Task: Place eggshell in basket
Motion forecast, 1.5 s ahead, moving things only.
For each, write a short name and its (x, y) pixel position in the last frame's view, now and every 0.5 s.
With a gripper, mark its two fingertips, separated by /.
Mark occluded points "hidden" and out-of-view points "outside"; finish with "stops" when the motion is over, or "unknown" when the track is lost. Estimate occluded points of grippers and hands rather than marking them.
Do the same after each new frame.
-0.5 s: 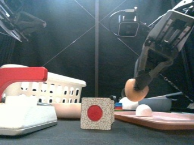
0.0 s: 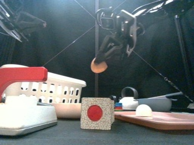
brown eggshell half: (99, 65) (76, 69) (77, 78) (62, 100)
robot's right gripper: (96, 56)/(97, 59) (75, 62)/(76, 65) (73, 70)/(76, 72) (69, 66)/(76, 72)

